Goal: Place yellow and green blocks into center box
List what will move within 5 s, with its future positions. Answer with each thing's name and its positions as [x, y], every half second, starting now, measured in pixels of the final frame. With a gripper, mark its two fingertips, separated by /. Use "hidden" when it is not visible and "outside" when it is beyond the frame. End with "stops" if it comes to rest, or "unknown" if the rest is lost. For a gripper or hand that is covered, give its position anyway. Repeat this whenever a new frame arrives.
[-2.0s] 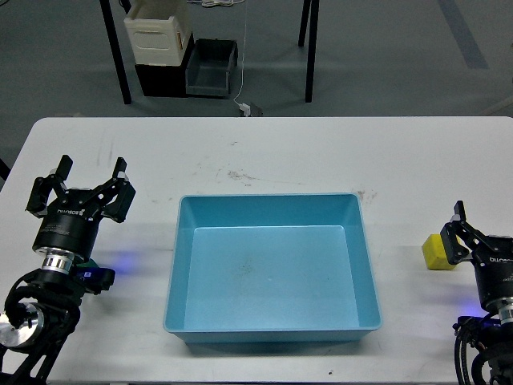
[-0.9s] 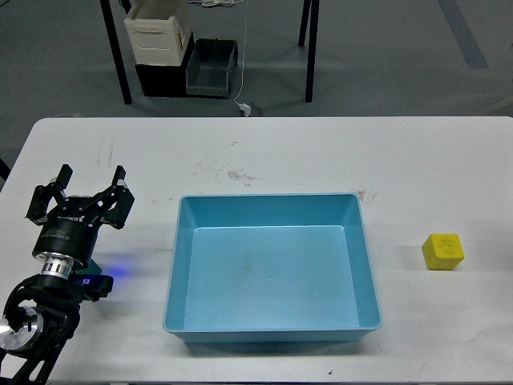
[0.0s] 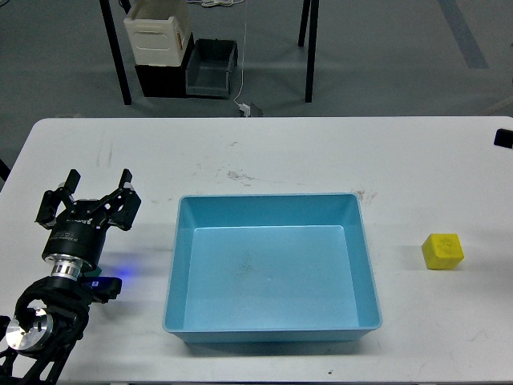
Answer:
yellow block: [442, 252] [442, 252] [442, 252] [442, 252] [442, 254] [440, 257] [437, 260] [427, 243] [371, 154] [298, 216] [292, 238]
left gripper: [75, 171]/[127, 170] [76, 172]/[128, 172] [76, 176]/[128, 175] [75, 180]/[126, 179] [74, 183]/[125, 181] [74, 185]/[124, 183] [74, 186]/[124, 185] [69, 187]/[121, 185] [65, 184]/[117, 181] [54, 178]/[106, 175] [32, 146]/[87, 147]
right gripper: [495, 138]/[511, 116] [465, 215]/[498, 179] [450, 236]/[477, 199] [436, 258]/[457, 218] [431, 271]/[450, 231] [432, 279]/[449, 240] [430, 277]/[446, 244] [420, 255]/[434, 227] [365, 170]/[378, 135] [292, 228]/[296, 193] [262, 216]/[273, 177]

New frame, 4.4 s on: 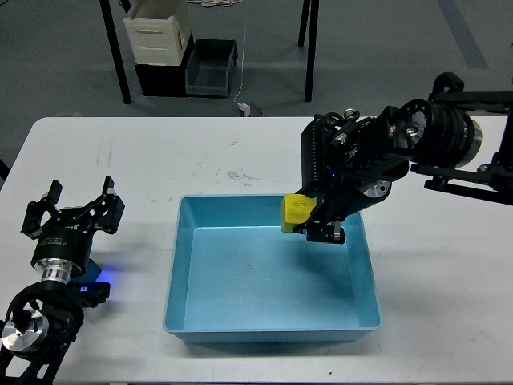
yellow block: [299, 213] [292, 236] [286, 258] [282, 270] stops
left gripper: [56, 182]/[108, 178] [34, 150]/[89, 150] [12, 118]/[70, 122] [0, 87]/[27, 93] outside [47, 80]/[51, 55] [78, 184]/[101, 206] [67, 227]/[94, 259] [44, 253]/[72, 284] [71, 259]/[97, 287] [79, 252]/[100, 274]
right gripper: [296, 229]/[298, 195] [265, 217]/[275, 178] [235, 205]/[252, 162] [217, 141]/[247, 110] [278, 78]/[285, 82] [418, 123]/[405, 145] [471, 171]/[494, 174] [485, 185]/[511, 184] [488, 191]/[511, 188] [491, 193]/[511, 189] [493, 194]/[511, 189]

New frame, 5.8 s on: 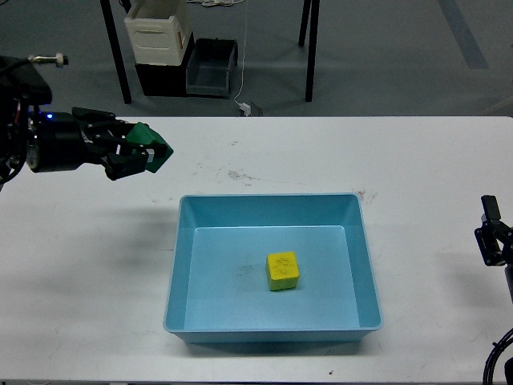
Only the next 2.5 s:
green block: [147, 148] [229, 220] [245, 256] [244, 273] stops
left gripper: [139, 129]/[163, 151] [231, 202]/[243, 234] [257, 221]/[267, 261] [260, 189]/[272, 234] [205, 79]/[228, 116] [44, 108]/[111, 128]
right gripper: [488, 197]/[511, 188] [483, 198]/[511, 187] [475, 200]/[511, 181] [465, 199]/[511, 176] [449, 188]/[510, 176] [430, 194]/[495, 183]

